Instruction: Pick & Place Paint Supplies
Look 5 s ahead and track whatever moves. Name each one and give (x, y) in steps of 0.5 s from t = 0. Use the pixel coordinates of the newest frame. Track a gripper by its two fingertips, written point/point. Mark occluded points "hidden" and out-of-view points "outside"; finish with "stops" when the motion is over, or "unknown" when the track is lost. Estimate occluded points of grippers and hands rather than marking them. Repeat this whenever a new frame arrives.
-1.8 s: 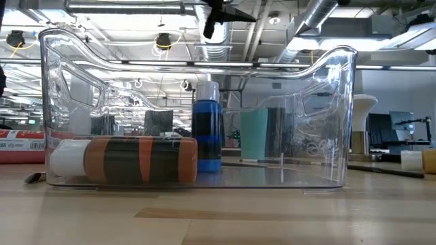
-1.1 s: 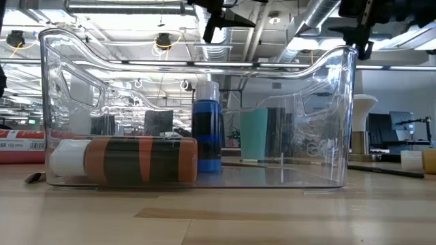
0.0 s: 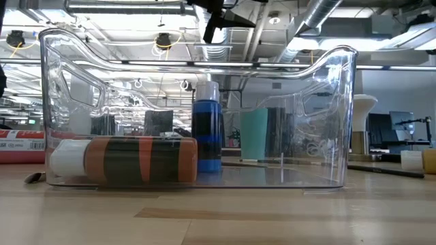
robot's left gripper: (256, 21)/(263, 7) (256, 21)/(263, 7) (256, 21)/(263, 7) (256, 21)/(263, 6) (256, 21)/(263, 7) (198, 85)/(202, 78) (168, 117)/(165, 114) (157, 139)/(156, 138) (169, 125)/(167, 121) (175, 119)/(172, 114) (180, 116)/(177, 111)
robot's right gripper: outside outside outside outside outside outside/(311, 14) outside/(309, 19) (295, 15)/(294, 44) (257, 32)/(258, 49) (270, 65)/(272, 73) (271, 83)/(273, 91)

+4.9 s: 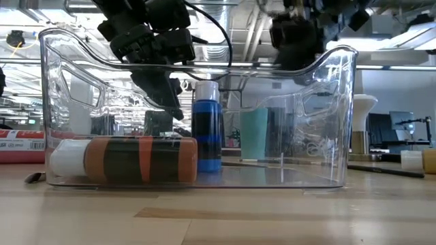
orange paint bottle: (125, 161) (125, 161) (112, 163) (98, 165) (86, 169) (81, 170) stops
blue paint bottle: (206, 129) (206, 129) (205, 127) (204, 125) (201, 124) stops
robot's left gripper: (179, 116)/(176, 112) (182, 115)/(180, 110) (181, 114)/(179, 109) (176, 112)/(173, 106) (170, 110)/(167, 104) (183, 96)/(182, 89) (191, 89)/(196, 83) (149, 106)/(154, 101) (127, 95)/(130, 88) (131, 91)/(134, 84) (132, 91)/(134, 84)
robot's right gripper: (273, 76)/(275, 85) (268, 104)/(271, 112) (269, 104)/(272, 111) (274, 101)/(277, 109) (285, 96)/(287, 105) (285, 77)/(286, 88) (247, 33)/(247, 43) (205, 75)/(207, 84) (197, 104)/(201, 110) (189, 123)/(193, 128) (187, 139)/(192, 143)

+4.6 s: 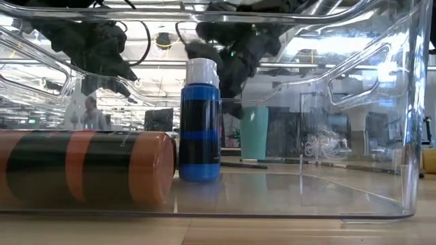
robot's right gripper: (189, 130)/(193, 134) (187, 140)/(191, 143) (179, 124)/(183, 127) (184, 117)/(185, 118) (190, 145)/(193, 146) (186, 146)/(189, 147) (191, 161)/(195, 162) (185, 159)/(188, 160) (183, 163)/(187, 163) stops

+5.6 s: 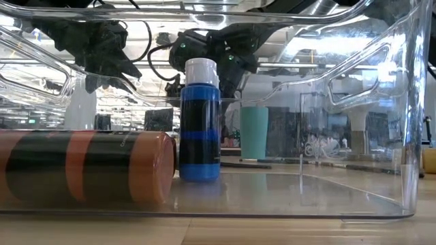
black paintbrush: (231, 165) (224, 159) (194, 109) (202, 61) (221, 42) (251, 66) (259, 90) (254, 102) hidden hidden hidden
robot's left gripper: (136, 88)/(139, 81) (136, 88)/(139, 81) (137, 87)/(139, 80) (141, 79)/(145, 73) (141, 76)/(144, 69) (140, 76)/(144, 69) (139, 76)/(143, 68) (140, 78)/(144, 70) (140, 78)/(144, 71) (141, 78)/(145, 70) (143, 76)/(147, 69)
robot's right gripper: (188, 178)/(191, 178) (188, 171)/(188, 171) (157, 111)/(157, 111) (177, 56)/(177, 56) (205, 21)/(205, 21) (243, 51)/(243, 51) (260, 72)/(260, 72) (252, 81)/(252, 81) (247, 77)/(251, 80) (249, 43)/(253, 49) (244, 10)/(247, 18)

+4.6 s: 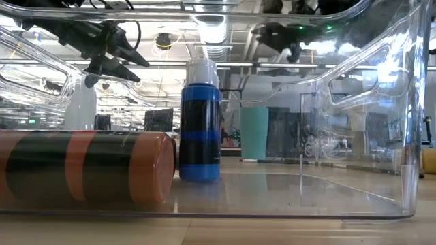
robot's left gripper: (142, 77)/(146, 70) (143, 76)/(147, 68) (142, 70)/(144, 61) (142, 69)/(145, 60) (157, 73)/(160, 64) (164, 90)/(169, 81) (164, 88)/(168, 79) (164, 86)/(167, 76) (166, 83)/(169, 74) (167, 80)/(170, 70) (171, 75)/(174, 65)
robot's right gripper: (251, 35)/(255, 42) (242, 4)/(246, 12) outside/(248, 6) (267, 18)/(270, 27) (291, 60)/(294, 66) (288, 104)/(293, 108) (264, 117)/(269, 121) (276, 129)/(280, 132) (287, 127)/(290, 131) (324, 140)/(326, 143) (346, 144)/(352, 148)

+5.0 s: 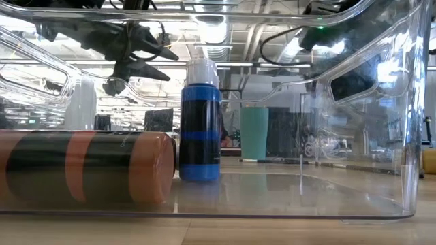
robot's left gripper: (171, 75)/(174, 65) (174, 68)/(177, 58) (172, 61)/(175, 50) (166, 49)/(168, 36) (167, 30)/(168, 15) (159, 19)/(159, 2) (157, 14)/outside (157, 15)/outside (157, 15)/outside stops
robot's right gripper: (346, 144)/(352, 148) (384, 143)/(382, 147) (434, 138)/(428, 144) outside outside outside outside outside outside outside outside

